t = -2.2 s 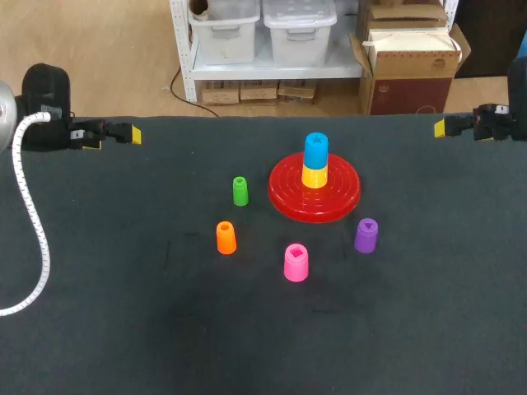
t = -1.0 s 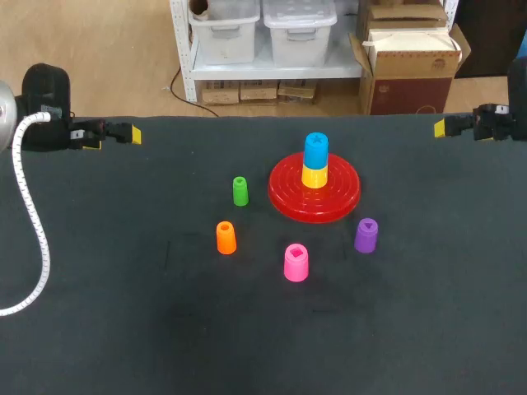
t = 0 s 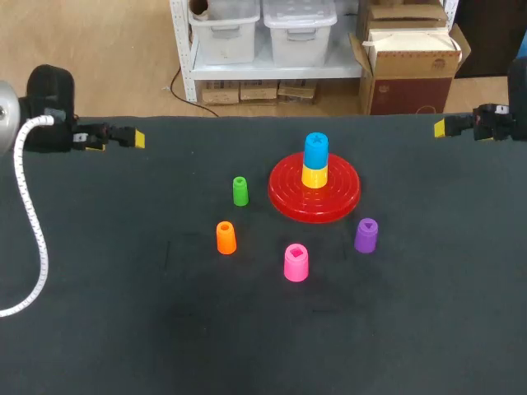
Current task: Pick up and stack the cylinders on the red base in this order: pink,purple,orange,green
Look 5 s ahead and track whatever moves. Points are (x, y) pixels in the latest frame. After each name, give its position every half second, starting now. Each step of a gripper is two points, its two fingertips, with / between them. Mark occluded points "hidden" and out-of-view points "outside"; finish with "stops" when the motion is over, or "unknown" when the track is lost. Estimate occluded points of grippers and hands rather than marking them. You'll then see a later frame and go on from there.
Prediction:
robot's left gripper: (103, 147)/(140, 145) (134, 140)/(162, 156) (152, 149)/(159, 180) (146, 156)/(147, 188) stops
robot's right gripper: (438, 132)/(476, 135) (438, 132)/(476, 135) (438, 132)/(476, 135) (438, 132)/(476, 135) (438, 132)/(476, 135) (415, 141)/(452, 136) (330, 198)/(360, 176) (312, 212)/(334, 186) (281, 241)/(300, 210) (283, 264)/(309, 232) (280, 262)/(307, 232)

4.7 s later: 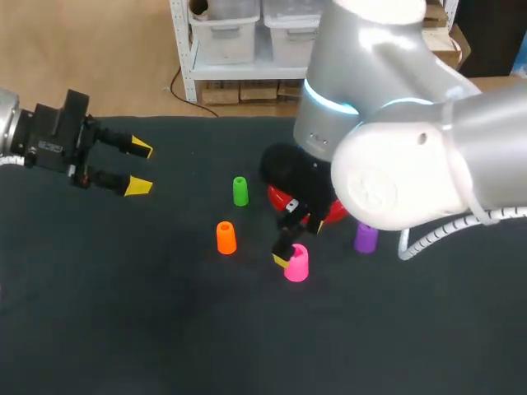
pink cylinder: (296, 263) (296, 263) (296, 263) (296, 259) (301, 236) (330, 157) (321, 129) (318, 128) (318, 134) stops
robot's right gripper: (283, 263)/(310, 232) (284, 265)/(312, 235) (285, 268)/(313, 237) (289, 263)/(306, 244) (293, 233)/(304, 220) (326, 152)/(335, 138) (317, 119)/(324, 106) (314, 123)/(320, 110) (314, 131)/(322, 119) (317, 129)/(323, 120) (304, 144)/(315, 129)

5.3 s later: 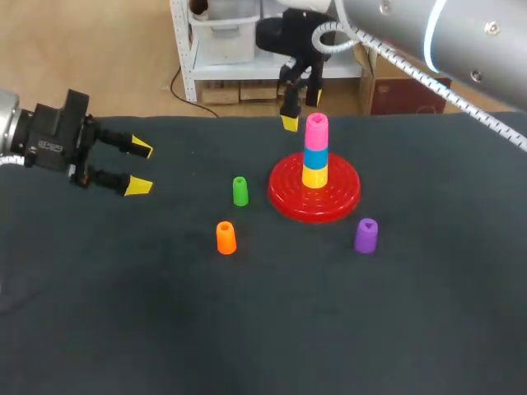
robot's right gripper: (292, 129)/(311, 106) (262, 131)/(273, 105) (243, 187)/(260, 161) (301, 214)/(334, 191) (338, 230)/(379, 205) (345, 237)/(386, 220) (341, 222)/(377, 201) (346, 226)/(382, 205) (356, 234)/(394, 211) (355, 236)/(387, 220) (361, 232)/(380, 222)

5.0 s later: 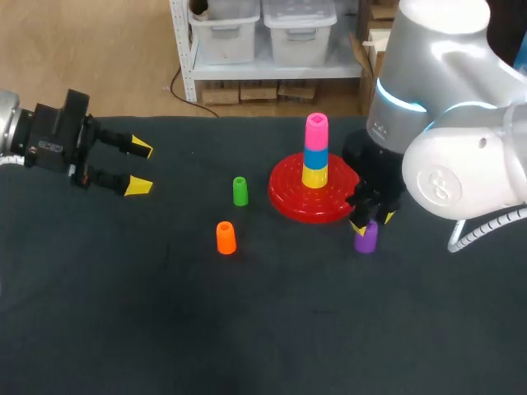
purple cylinder: (366, 235) (366, 222) (347, 173) (328, 124) (320, 105) (320, 107) (319, 108) (319, 110) (319, 110) hidden hidden
robot's right gripper: (361, 232)/(380, 222) (362, 217)/(375, 210) (375, 126)/(386, 115) (327, 102)/(333, 90) (316, 103)/(321, 92) (316, 112)/(321, 102) (307, 106)/(320, 83) (275, 146)/(286, 111) (240, 183)/(246, 147) (242, 190)/(248, 154) (213, 243)/(221, 204)

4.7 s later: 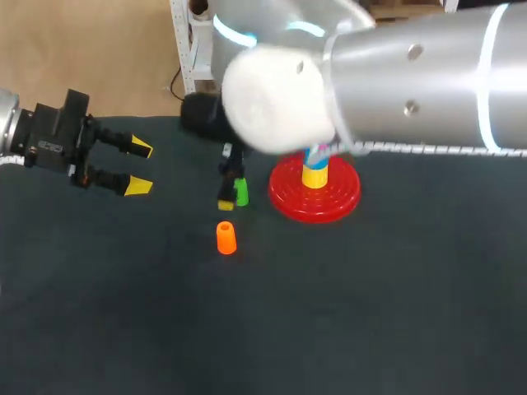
orange cylinder: (226, 238) (226, 238) (226, 238) (226, 238) (226, 233) (221, 211) (264, 134) (307, 97) (324, 86) (324, 82) (319, 85)
robot's right gripper: (227, 207)/(234, 171) (213, 249)/(222, 211) (218, 241)/(226, 210) (219, 239)/(227, 215) (222, 241)/(229, 221) (218, 205)/(221, 193) (267, 121)/(271, 109) (310, 83)/(314, 72) (326, 74)/(329, 64) (326, 71)/(328, 62) (314, 76)/(317, 67)

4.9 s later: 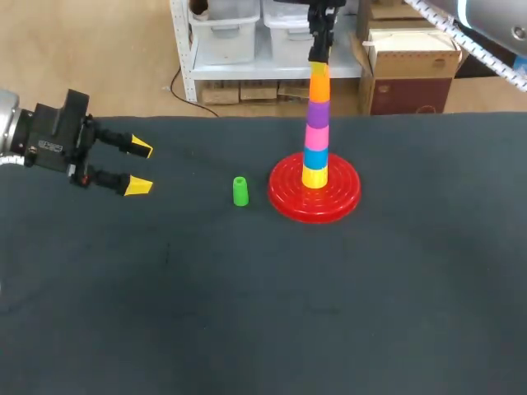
green cylinder: (240, 191) (240, 191) (240, 191) (240, 191) (240, 191) (240, 191) (240, 191) (241, 174) (242, 154) (242, 133) (251, 99)
robot's right gripper: (318, 74)/(320, 66) (313, 84)/(317, 75) (315, 88)/(321, 75) (244, 100)/(248, 59) (220, 176)/(225, 142) (218, 200)/(230, 168) (235, 196)/(248, 165) (237, 198)/(248, 172) (237, 194)/(246, 173) (236, 172)/(239, 164) (246, 91)/(250, 81)

